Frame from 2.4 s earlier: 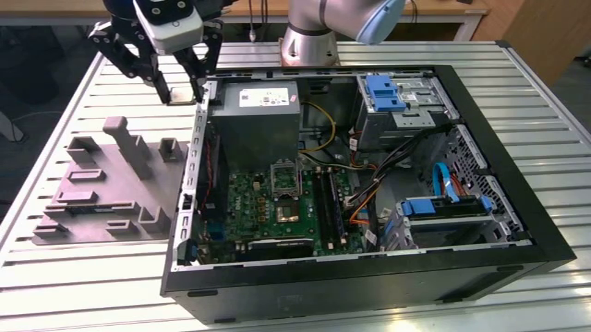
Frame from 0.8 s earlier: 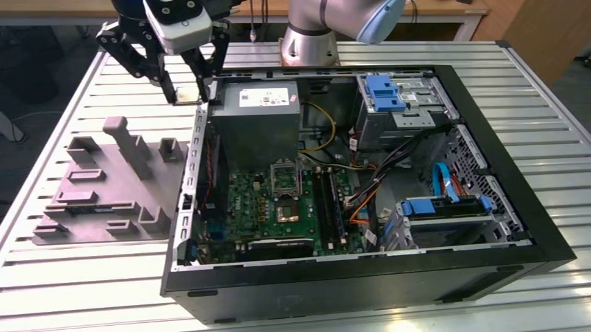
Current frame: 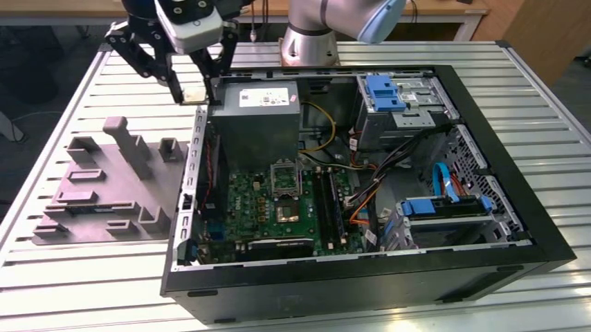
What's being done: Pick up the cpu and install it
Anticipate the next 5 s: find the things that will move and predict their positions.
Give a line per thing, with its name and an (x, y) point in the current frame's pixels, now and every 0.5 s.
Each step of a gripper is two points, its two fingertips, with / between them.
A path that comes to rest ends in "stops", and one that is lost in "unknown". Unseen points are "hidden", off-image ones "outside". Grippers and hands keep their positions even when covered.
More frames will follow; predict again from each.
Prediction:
square silver CPU: (195, 95) (204, 95) (214, 94) (224, 94) (231, 93) (234, 93) (235, 93) (235, 93) (235, 94) (237, 96) (238, 98)
gripper: (211, 103)/(182, 105) (221, 103)/(193, 105) (230, 102)/(202, 104) (239, 102)/(211, 103) (249, 101)/(221, 103) (251, 101)/(223, 103) (252, 101)/(223, 103) (252, 101)/(223, 103) (252, 103)/(223, 105) stops

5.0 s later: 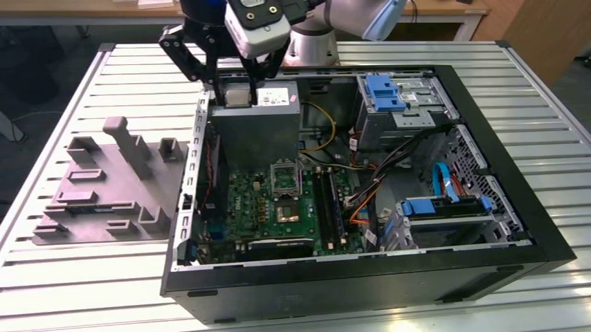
square silver CPU: (238, 98) (245, 102) (251, 105) (259, 108) (269, 110) (278, 112) (287, 114) stops
gripper: (254, 105)/(225, 107) (267, 105)/(239, 107) (271, 107)/(243, 109) (274, 117)/(245, 119) (283, 119)/(254, 120) (295, 119)/(267, 121) (304, 120)/(276, 122) stops

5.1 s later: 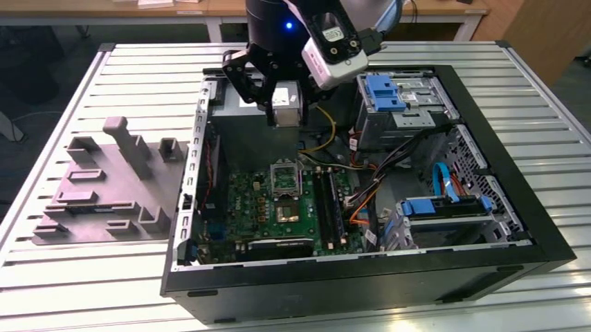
square silver CPU: (287, 118) (285, 121) (284, 130) (285, 136) (285, 142) (285, 148) (285, 153) (285, 158) (285, 163) (285, 166) (285, 170)
gripper: (304, 124)/(276, 125) (303, 125)/(275, 127) (302, 135)/(274, 137) (302, 141)/(275, 143) (302, 148)/(275, 150) (303, 153)/(276, 155) (303, 158)/(276, 160) (303, 163)/(276, 165) (303, 168)/(277, 169) (303, 171)/(277, 173) (303, 175)/(277, 177)

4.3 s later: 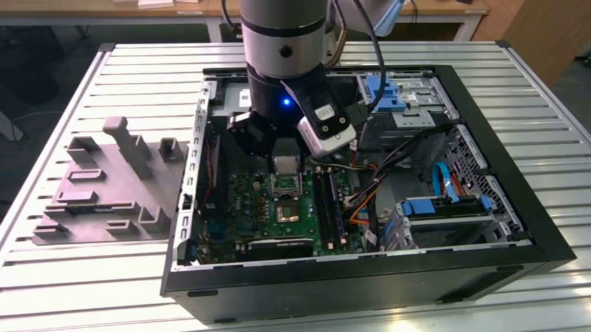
square silver CPU: (285, 165) (285, 169) (285, 172) (285, 175) (285, 176) (285, 176) (285, 176) (285, 177) (285, 179) (285, 183) (285, 184)
gripper: (303, 170)/(277, 172) (303, 173)/(277, 175) (303, 177)/(277, 179) (302, 180)/(278, 182) (302, 182)/(278, 184) (302, 182)/(278, 184) (302, 182)/(278, 184) (302, 182)/(278, 184) (302, 184)/(278, 186) (302, 188)/(278, 190) (303, 194)/(279, 196)

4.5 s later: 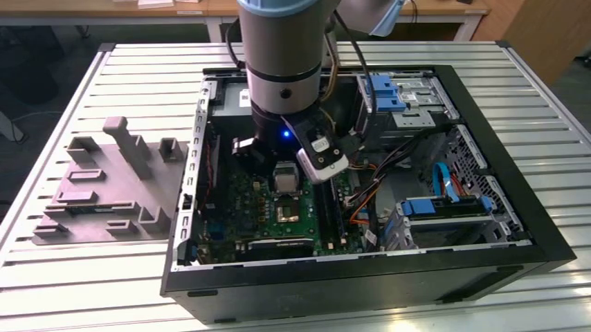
square silver CPU: (285, 183) (285, 184) (285, 186) (285, 187) (285, 189) (285, 192) (285, 195) stops
gripper: (302, 188)/(278, 190) (303, 194)/(279, 196) (303, 194)/(279, 196) (303, 194)/(279, 196) (303, 194)/(279, 196) (302, 196)/(279, 198) (302, 199)/(279, 201) stops

